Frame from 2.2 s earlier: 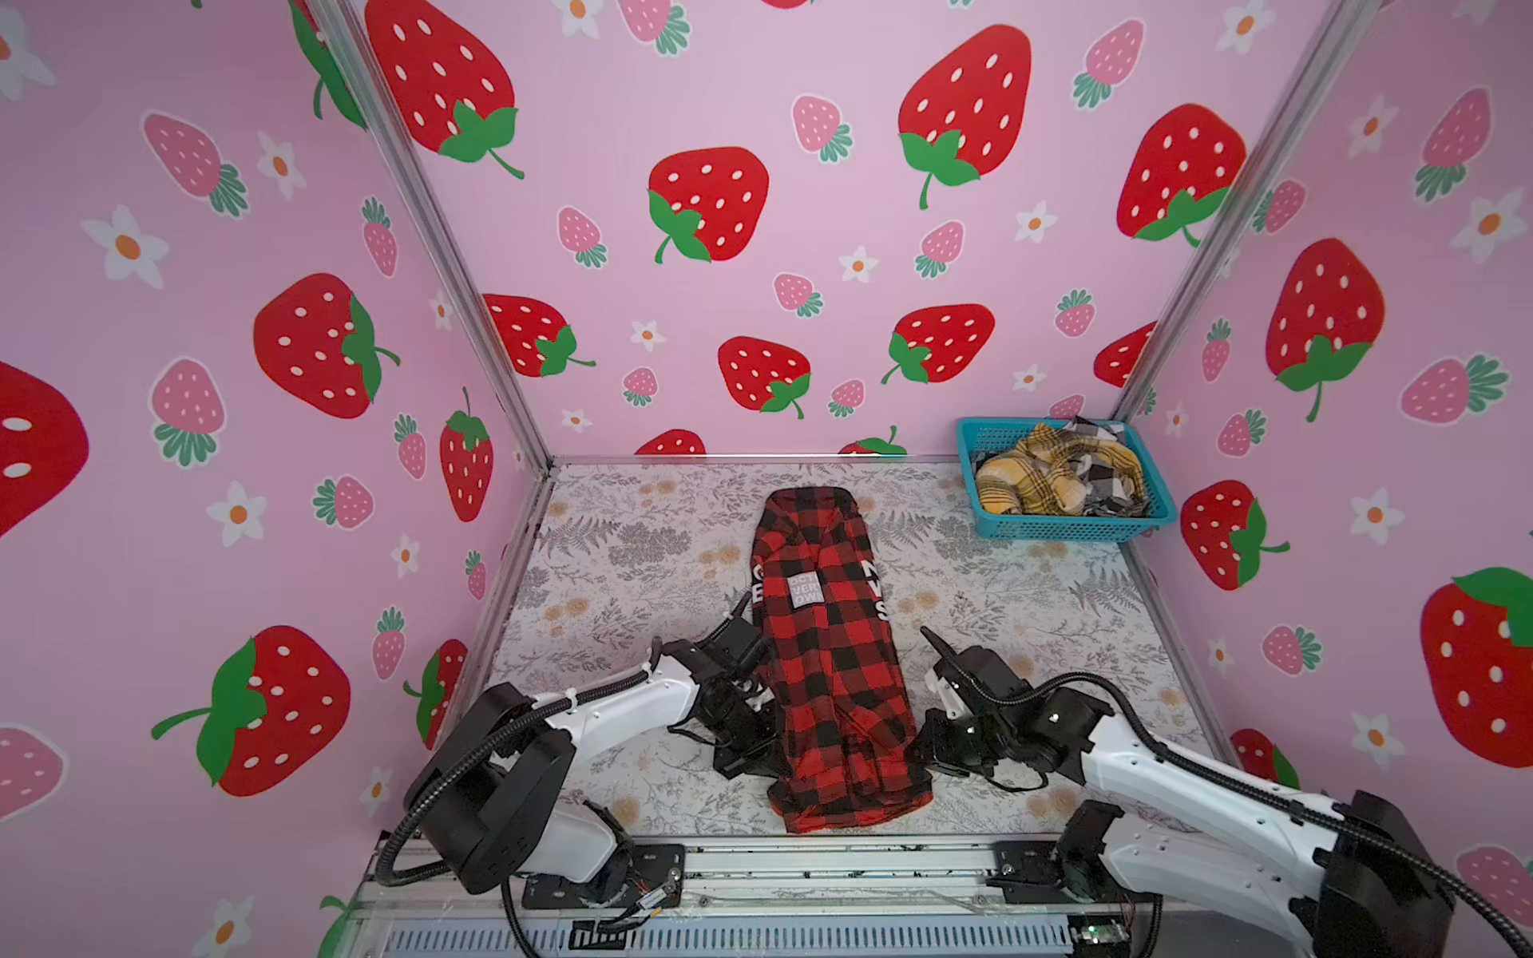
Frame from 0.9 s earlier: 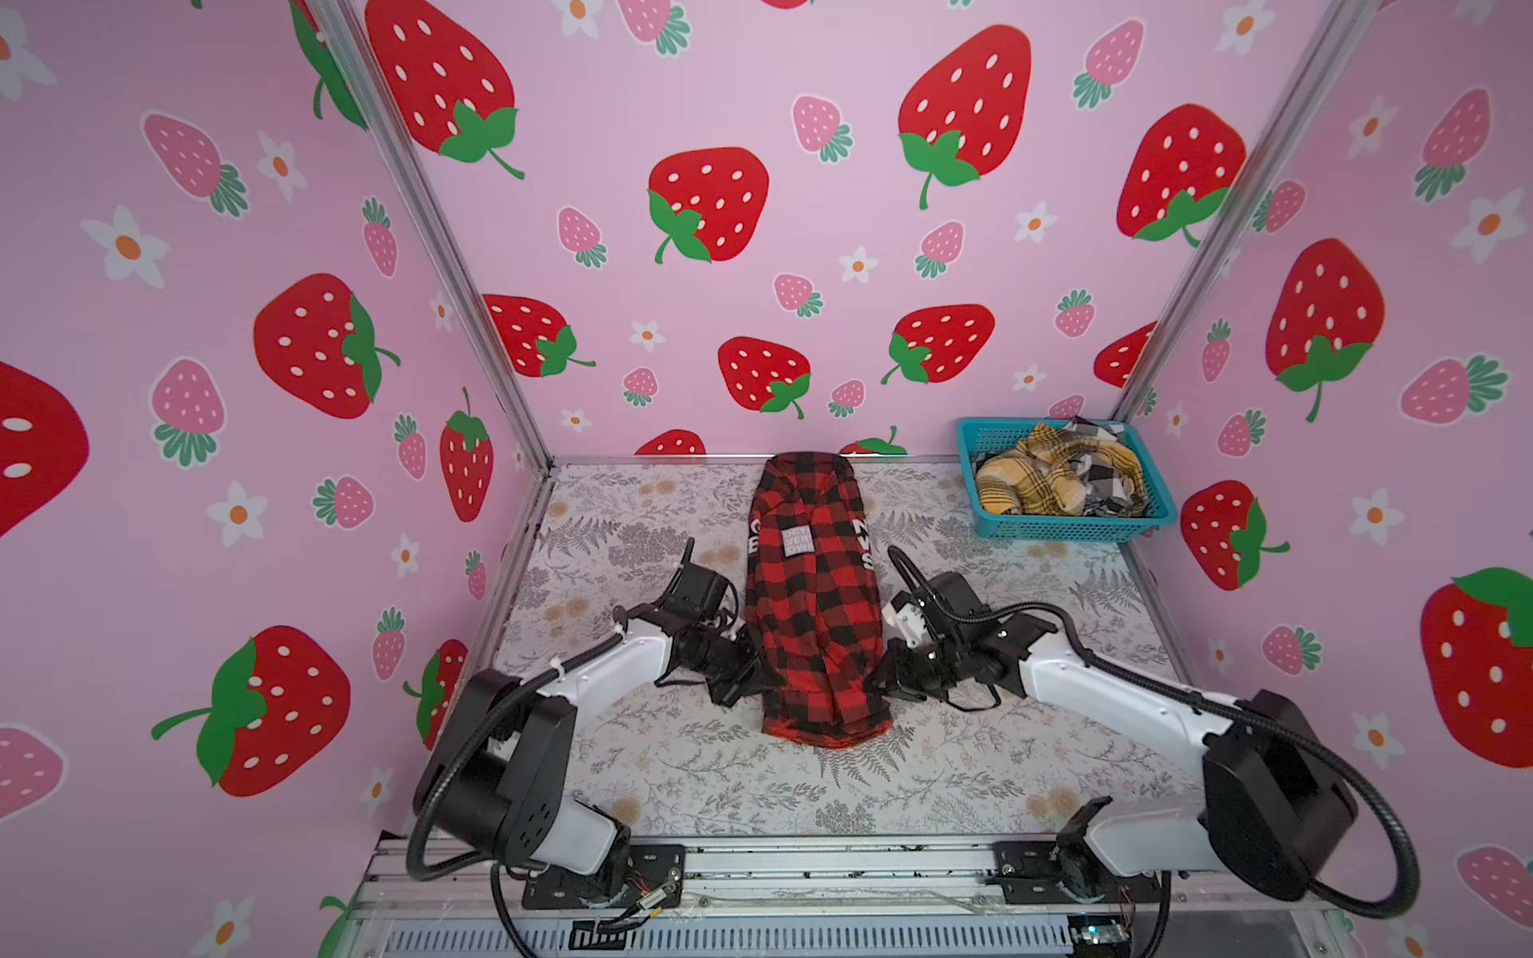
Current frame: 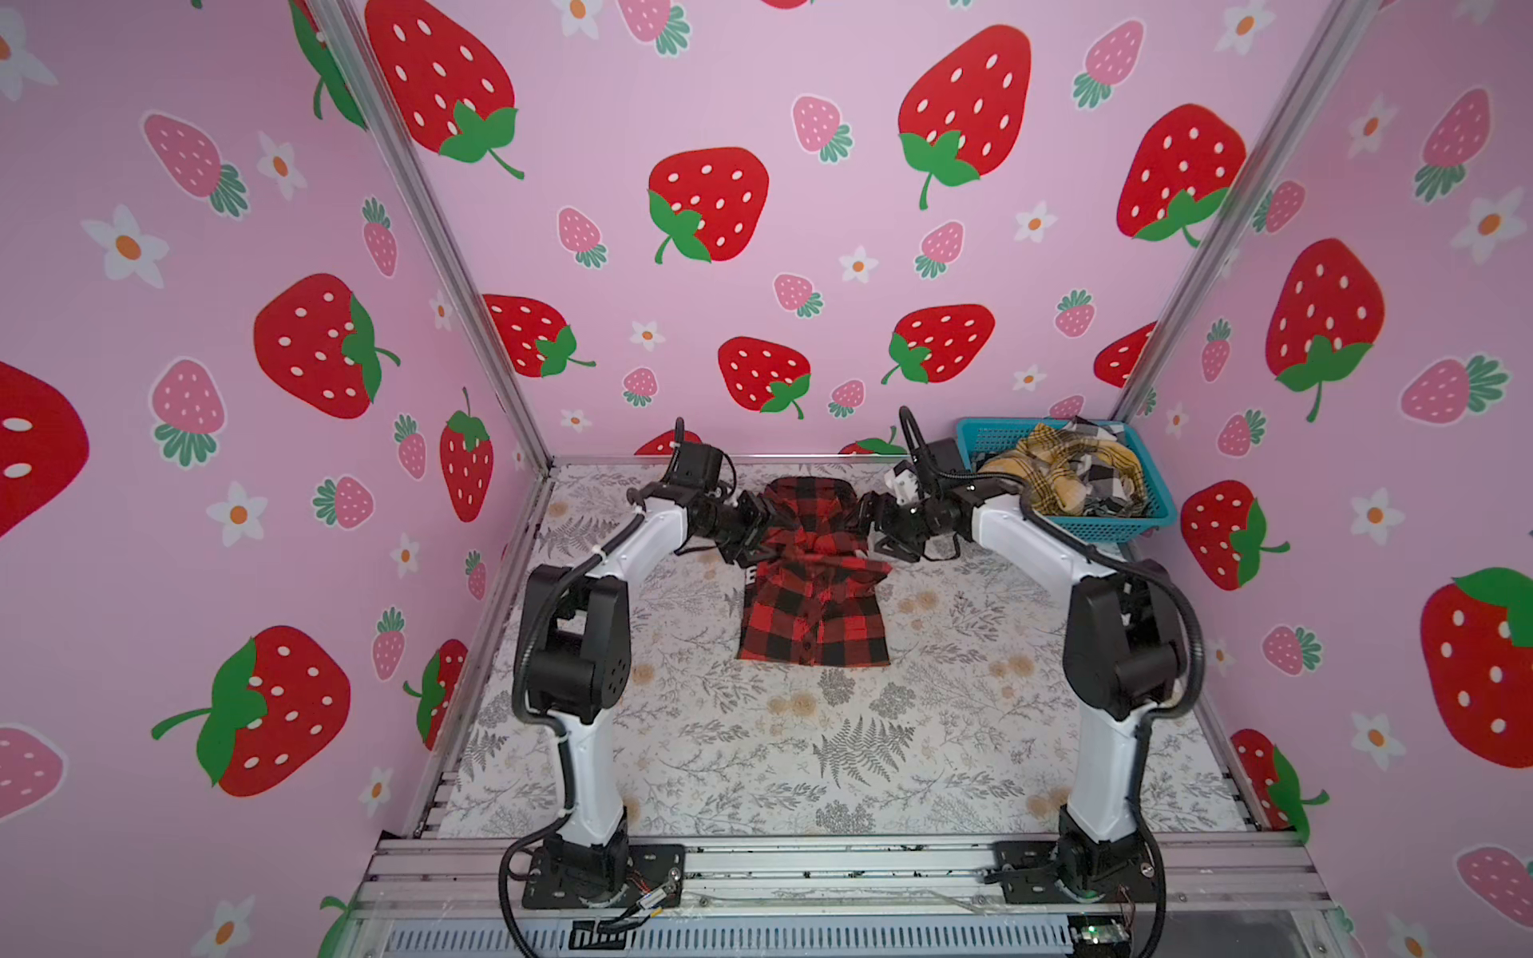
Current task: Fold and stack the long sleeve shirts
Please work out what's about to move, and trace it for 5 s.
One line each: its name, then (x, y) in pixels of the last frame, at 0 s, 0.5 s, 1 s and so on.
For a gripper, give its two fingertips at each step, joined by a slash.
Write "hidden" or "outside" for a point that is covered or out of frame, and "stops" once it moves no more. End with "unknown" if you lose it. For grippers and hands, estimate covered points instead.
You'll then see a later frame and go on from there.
red and black plaid shirt: (812, 577) (812, 577) (810, 572) (805, 572) (800, 573) (798, 575) (798, 577) (788, 616) (796, 627) stops
robot's left gripper: (775, 548)/(793, 521) (769, 548)/(788, 527) (778, 585)/(784, 580) (757, 590)/(767, 582) (763, 572)/(767, 569) (739, 588)/(753, 575) (788, 623)/(789, 623) (757, 715)/(757, 715) (710, 702)/(738, 687) (718, 722)/(746, 691) (734, 714)/(745, 698)
robot's right gripper: (838, 526)/(870, 548) (848, 542)/(877, 549) (825, 571)/(843, 572) (818, 555)/(844, 551) (822, 552)/(842, 550) (826, 560)/(860, 553) (822, 603)/(849, 596) (827, 673)/(853, 665) (847, 693)/(890, 689) (868, 719)/(900, 729) (854, 704)/(872, 713)

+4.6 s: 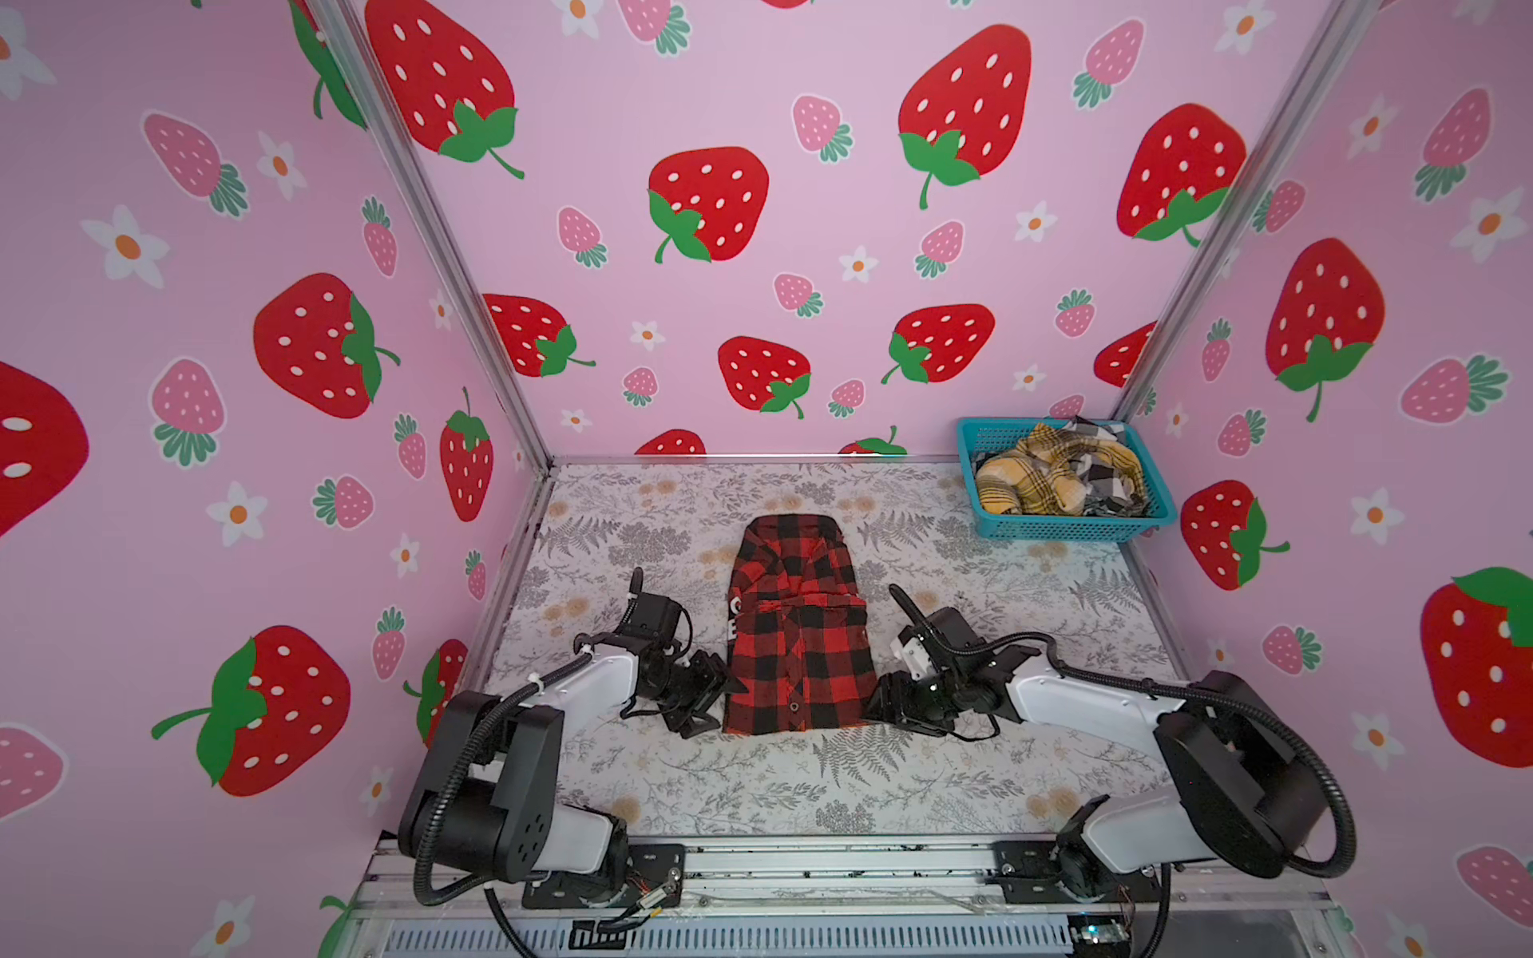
red and black plaid shirt: (798, 630) (798, 629) (798, 628) (798, 626) (798, 623) (792, 643) (791, 620) (790, 589) (789, 541) (791, 550) (797, 594)
robot's left gripper: (719, 720)/(745, 690) (736, 709)/(743, 699) (718, 743)/(742, 705) (740, 706)/(747, 696) (739, 708)/(739, 707) (731, 766)/(732, 765) (732, 731)/(733, 729) (724, 587)/(732, 571) (719, 470)/(732, 445) (757, 539)/(762, 533) (758, 619)/(763, 613)
robot's right gripper: (863, 715)/(892, 726) (854, 704)/(868, 712) (859, 707)/(870, 713) (865, 710)/(871, 713) (866, 702)/(867, 703) (879, 752)/(880, 753) (870, 691)/(871, 692) (837, 546)/(846, 550) (835, 467)/(858, 478) (802, 544)/(816, 545) (820, 641)/(834, 640)

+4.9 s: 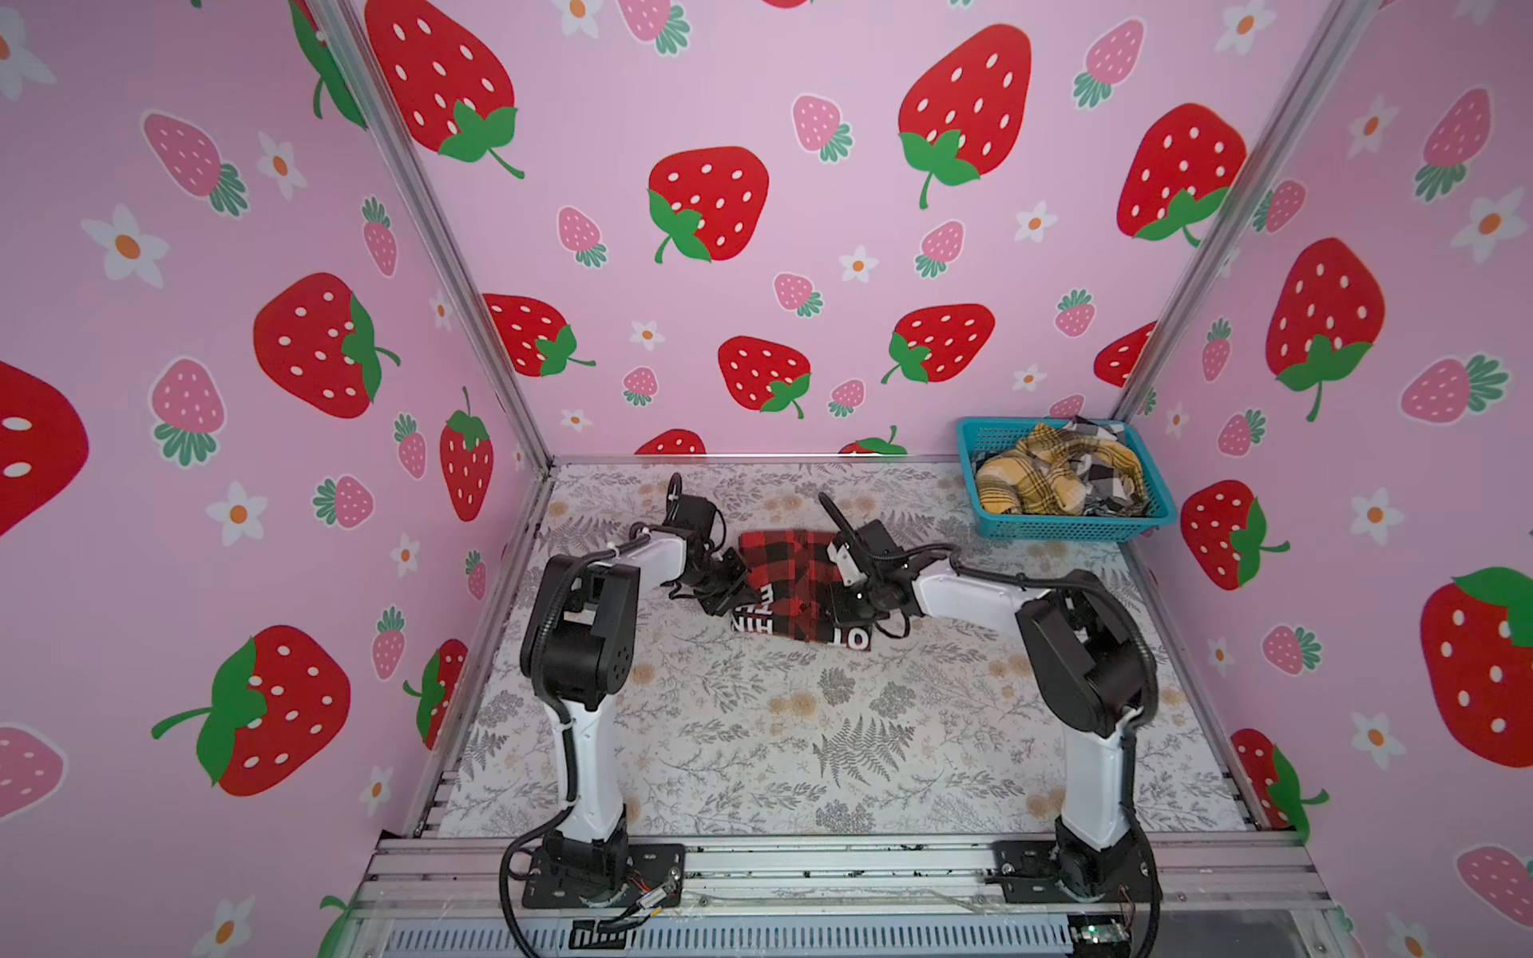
red and black plaid shirt: (795, 584) (801, 630) (804, 639) stops
robot's left gripper: (758, 599)/(760, 597) (750, 618)/(759, 611) (755, 676)/(757, 674) (738, 681)/(755, 666) (744, 611)/(758, 600) (750, 628)/(761, 620) (720, 549)/(744, 538) (687, 633)/(711, 608) (740, 662)/(745, 656) (742, 686)/(744, 685) (730, 634)/(742, 622)
robot's right gripper: (819, 617)/(832, 617) (808, 597)/(822, 597) (791, 605)/(801, 605) (800, 596)/(811, 597) (827, 621)/(839, 620) (852, 675)/(863, 674) (847, 641)/(859, 640) (854, 615)/(867, 615) (848, 621)/(857, 621) (856, 639)/(864, 639) (860, 628)/(870, 627)

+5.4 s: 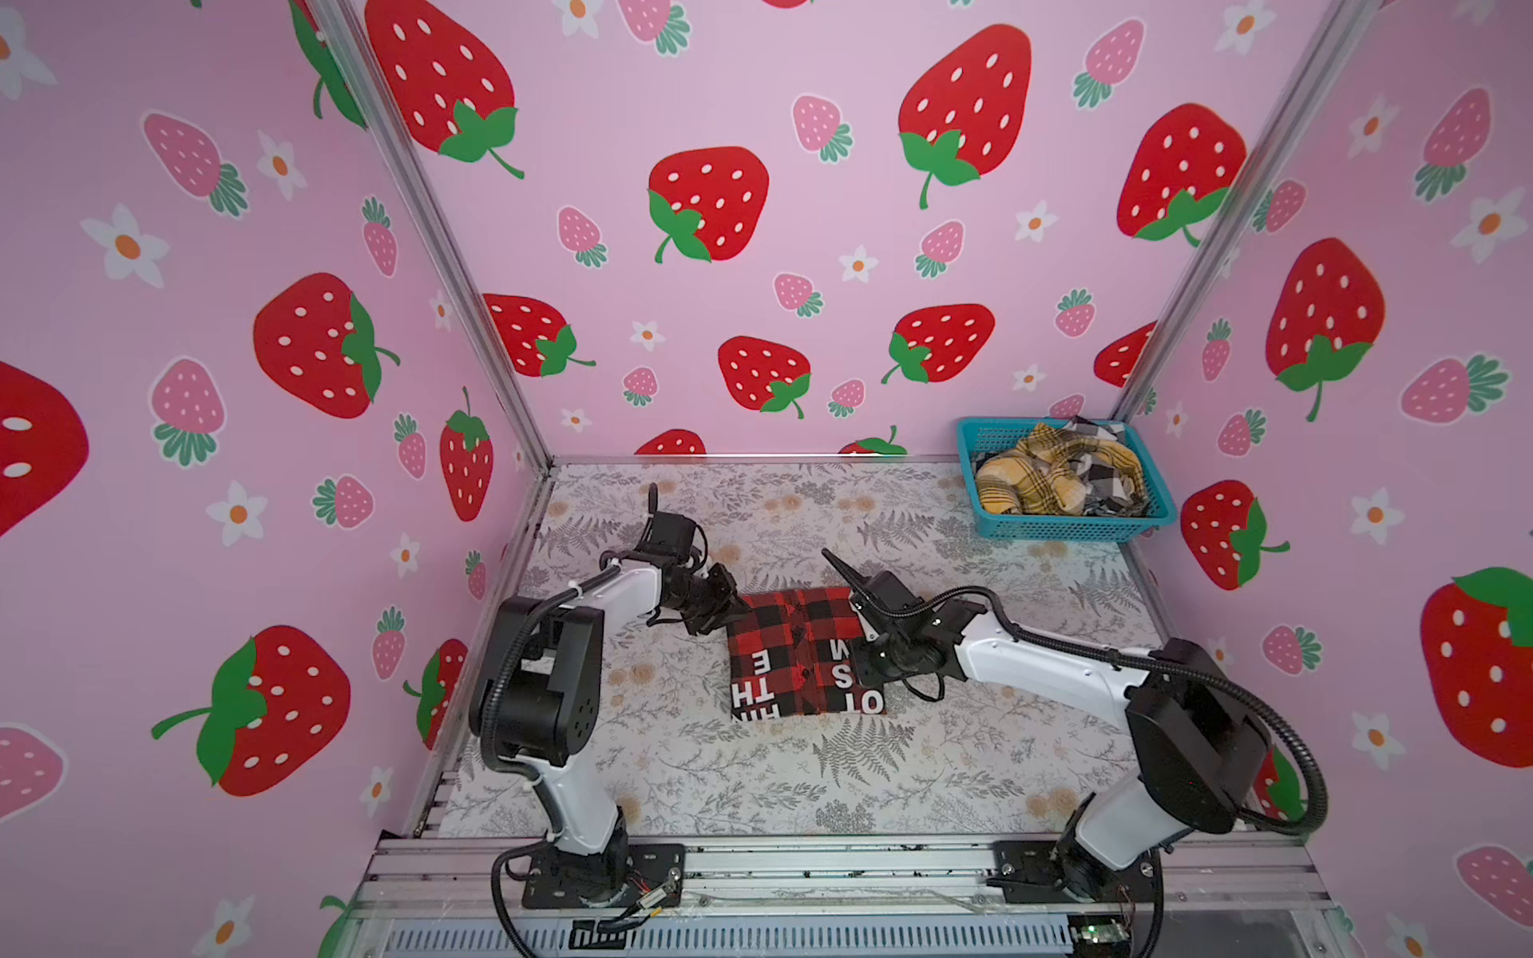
red and black plaid shirt: (802, 651) (802, 651) (802, 651) (802, 651) (799, 644) (800, 638) (800, 637) (793, 637) (746, 637) (665, 675) (680, 691)
robot's left gripper: (746, 612)/(750, 607) (745, 612)/(760, 594) (693, 644)/(713, 618) (710, 681)/(732, 638) (750, 653)/(765, 619) (771, 635)/(778, 615) (773, 630)/(775, 626) (765, 624)/(768, 620) (710, 582)/(713, 578) (617, 617)/(624, 617) (734, 638)/(784, 658)
robot's right gripper: (854, 668)/(864, 667) (861, 676)/(870, 675) (851, 622)/(860, 622) (863, 643)/(871, 643) (857, 633)/(864, 634) (856, 631)/(863, 631) (860, 633)/(867, 633) (874, 606)/(881, 606) (880, 604)/(886, 605) (890, 602)/(896, 603) (941, 604)/(951, 608)

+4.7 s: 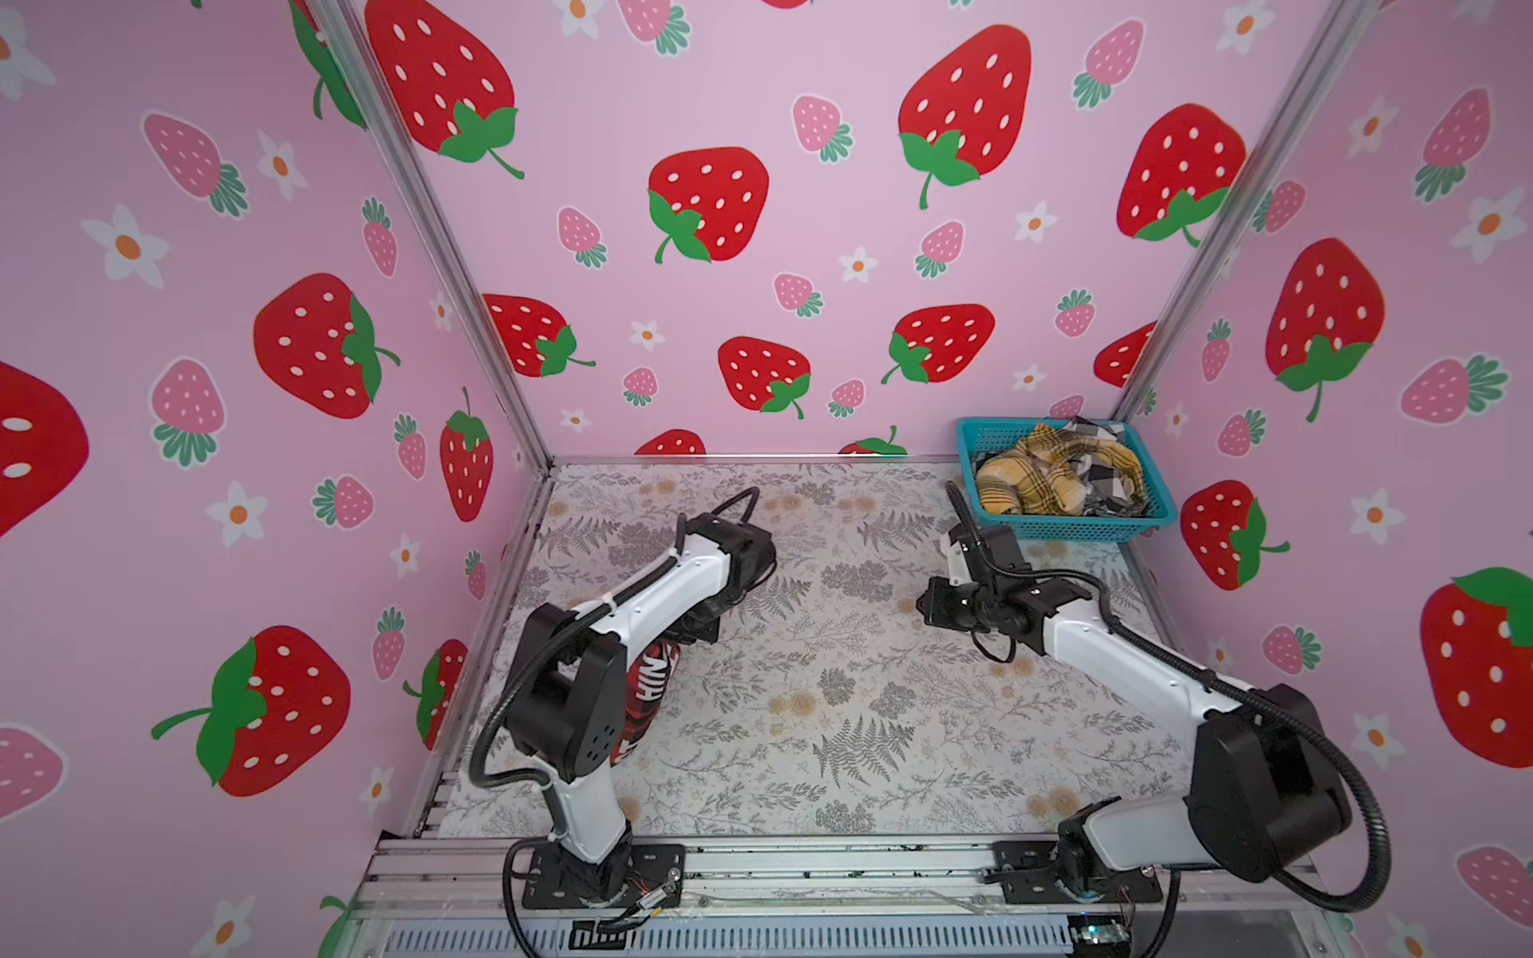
red and black plaid shirt: (632, 690) (711, 692) (709, 690) (709, 690) (713, 688) (715, 686) (716, 685) (716, 685) (716, 685) (716, 685) (728, 680)
robot's left gripper: (654, 634)/(660, 635) (789, 634)/(849, 648) (633, 664)/(667, 637) (641, 657)/(663, 633) (655, 652)/(670, 635) (673, 632)/(688, 618) (664, 651)/(687, 633) (673, 684)/(681, 677) (671, 700)/(682, 690) (630, 654)/(647, 636) (668, 676)/(680, 664)
robot's right gripper: (917, 604)/(923, 606) (942, 605)/(958, 610) (793, 639)/(817, 633) (731, 639)/(753, 632) (739, 644)/(741, 644) (764, 633)/(765, 632) (762, 644)/(782, 640) (771, 671)/(779, 669) (786, 693)/(792, 692) (760, 673)/(770, 669) (782, 679)/(795, 676)

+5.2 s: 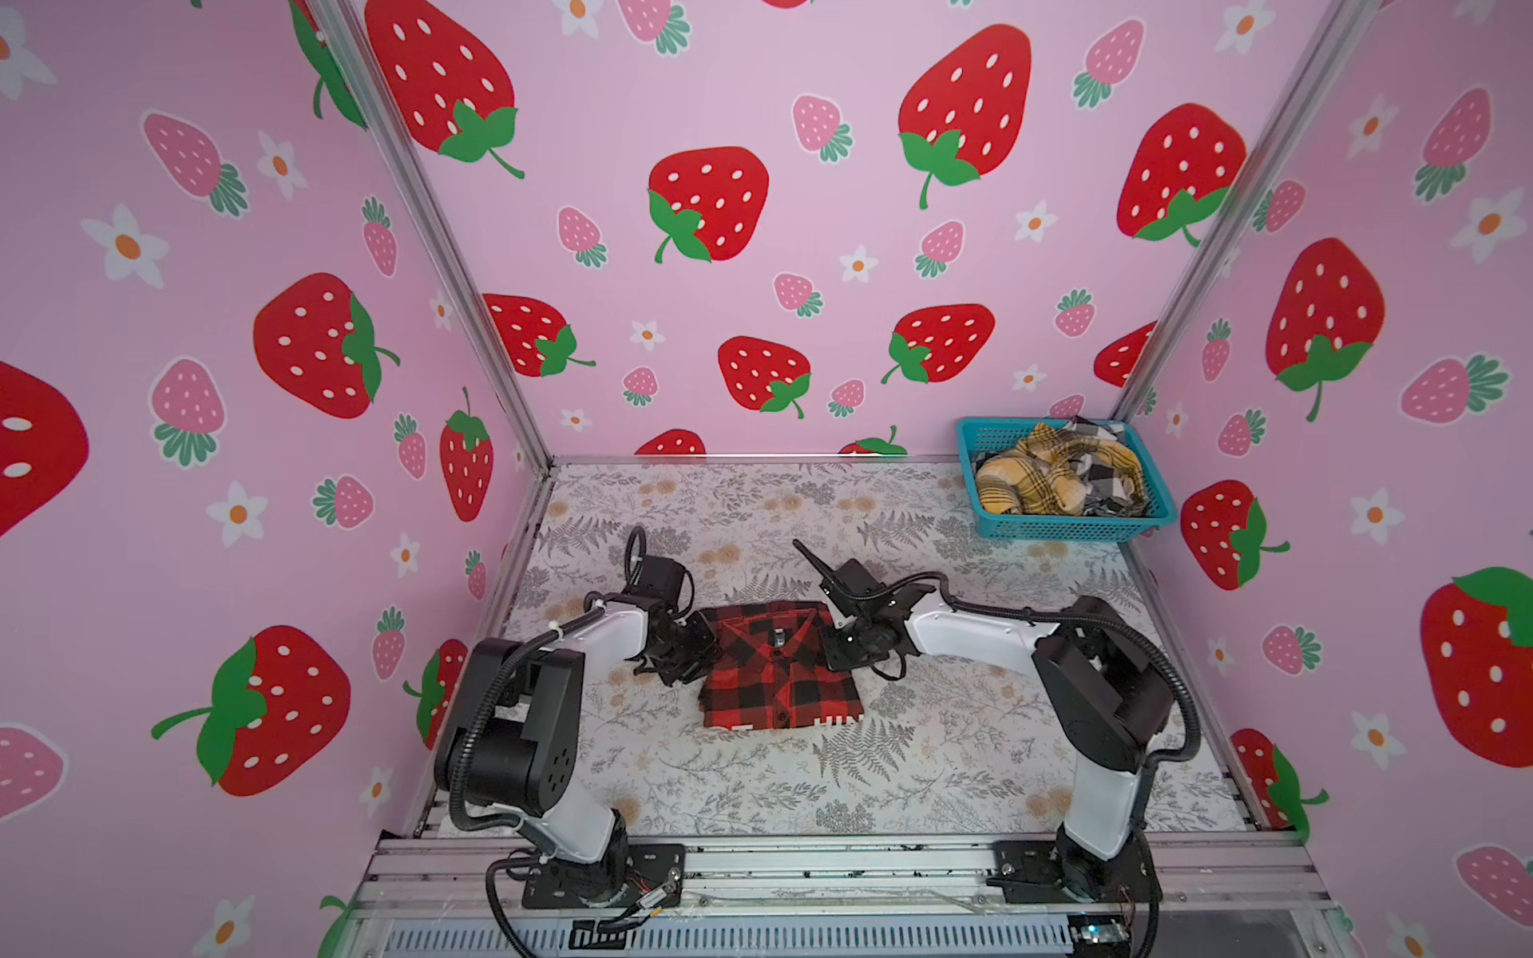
red and black plaid shirt: (776, 666) (802, 656) stops
robot's left gripper: (712, 666)/(724, 655) (731, 630)/(742, 624) (758, 690)/(758, 690) (757, 682)/(765, 678) (659, 598)/(680, 582) (680, 675)/(705, 650) (684, 705)/(713, 673) (704, 698)/(730, 668) (723, 689)/(744, 667) (741, 669)/(757, 649) (752, 669)/(757, 663)
robot's right gripper: (823, 658)/(835, 657) (852, 651)/(864, 650) (858, 682)/(870, 680) (858, 689)/(868, 687) (857, 646)/(870, 645) (852, 656)/(873, 656) (855, 662)/(877, 663) (856, 667)/(878, 669) stops

